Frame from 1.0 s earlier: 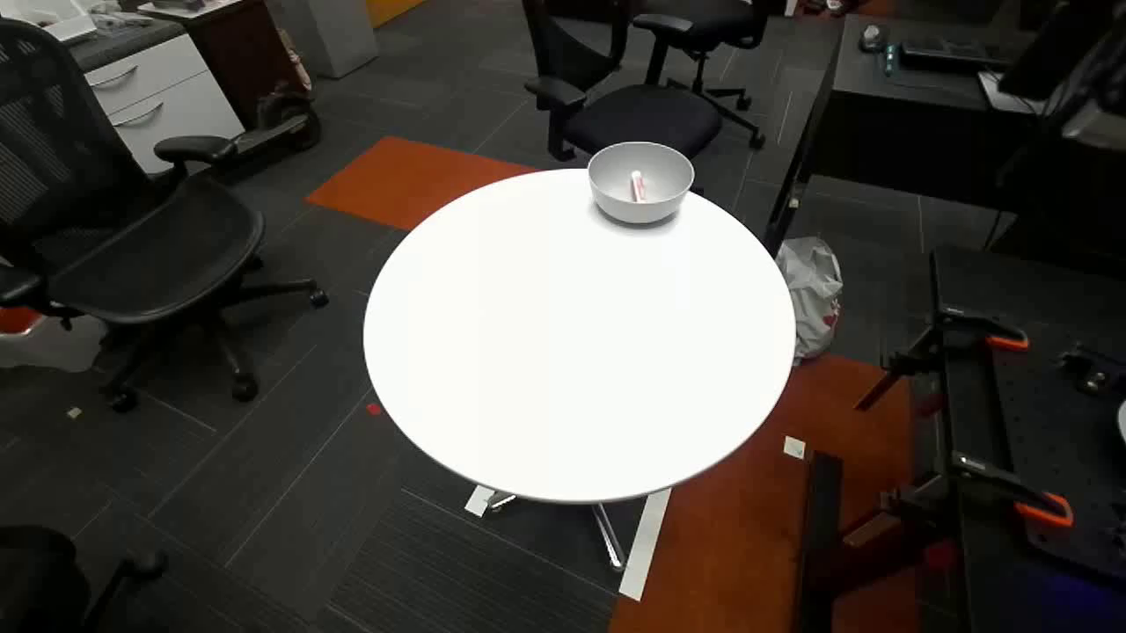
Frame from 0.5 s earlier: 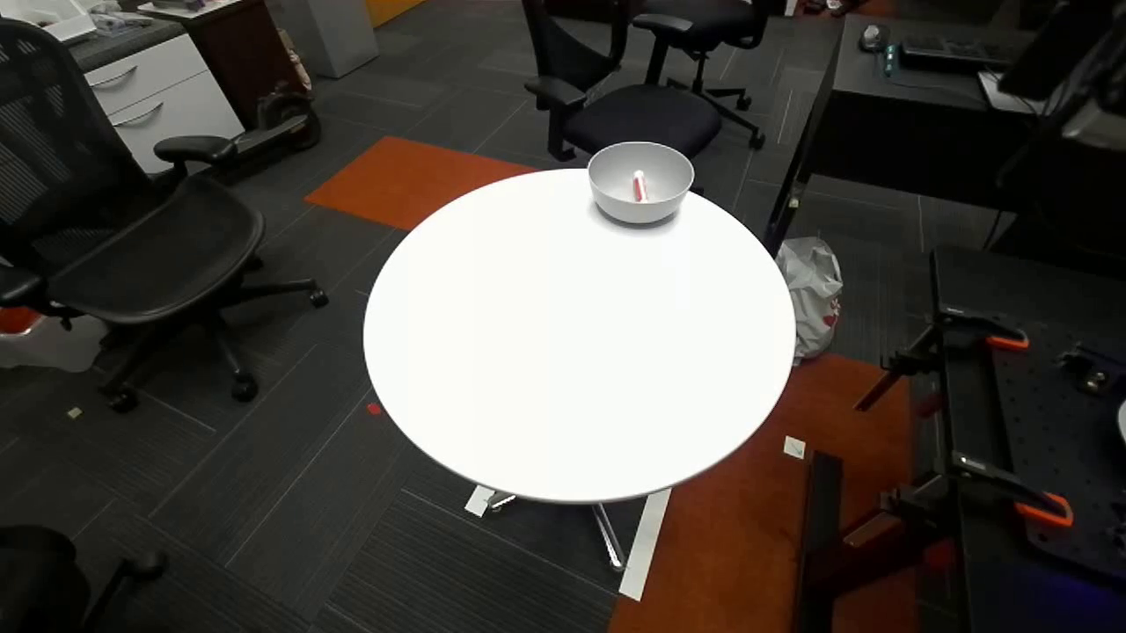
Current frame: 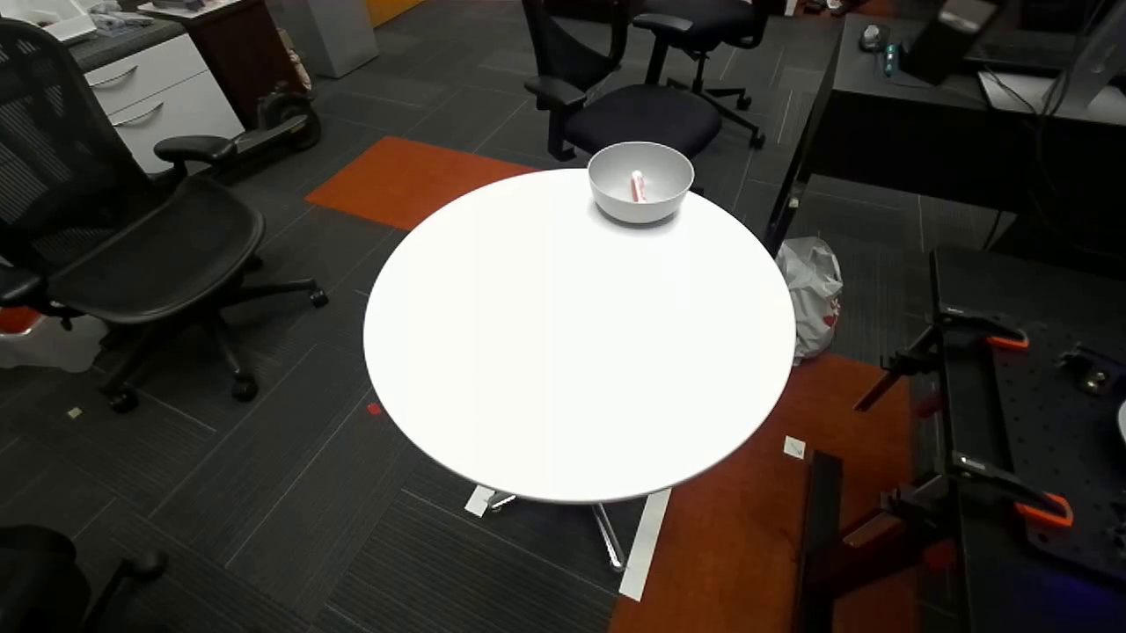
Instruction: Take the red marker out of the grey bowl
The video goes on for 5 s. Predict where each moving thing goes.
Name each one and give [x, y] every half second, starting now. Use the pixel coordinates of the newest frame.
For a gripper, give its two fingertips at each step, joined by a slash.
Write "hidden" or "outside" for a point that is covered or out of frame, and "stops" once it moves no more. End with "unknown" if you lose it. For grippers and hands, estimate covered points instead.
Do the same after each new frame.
gripper: [963, 20]/[924, 75] outside [756, 3]/[676, 2] [719, 42]/[645, 40] [715, 44]/[642, 43] [706, 71]/[638, 68] [687, 113]/[627, 111] [674, 141]/[619, 142] [669, 163]/[616, 165] [665, 177]/[614, 181] [650, 185]/[624, 187]

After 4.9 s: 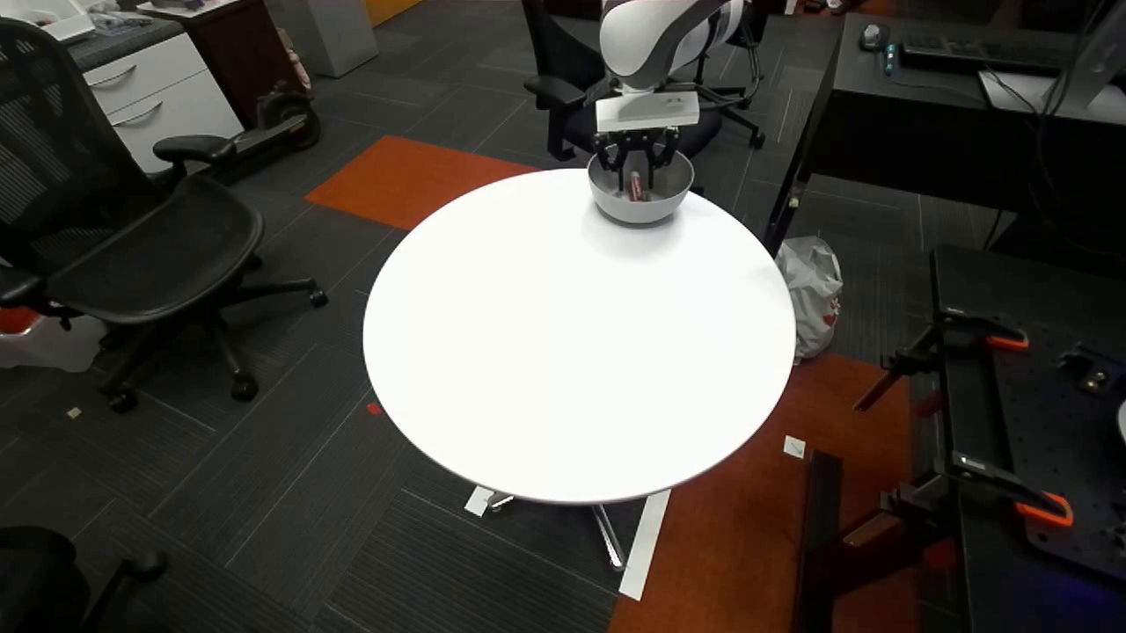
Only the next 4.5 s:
red marker: [637, 192] [637, 190] [637, 196] [638, 203] [642, 215] [657, 245] [661, 260] [660, 268] [670, 269] [675, 269]
gripper: [651, 184]/[622, 187] [643, 185]/[632, 186] [636, 148]/[625, 148] [638, 143]/[625, 143] [650, 206]/[636, 206] [666, 233]/[653, 233] [667, 243]/[651, 244] [676, 232]/[627, 236] [677, 209]/[616, 213] [693, 182]/[628, 186]

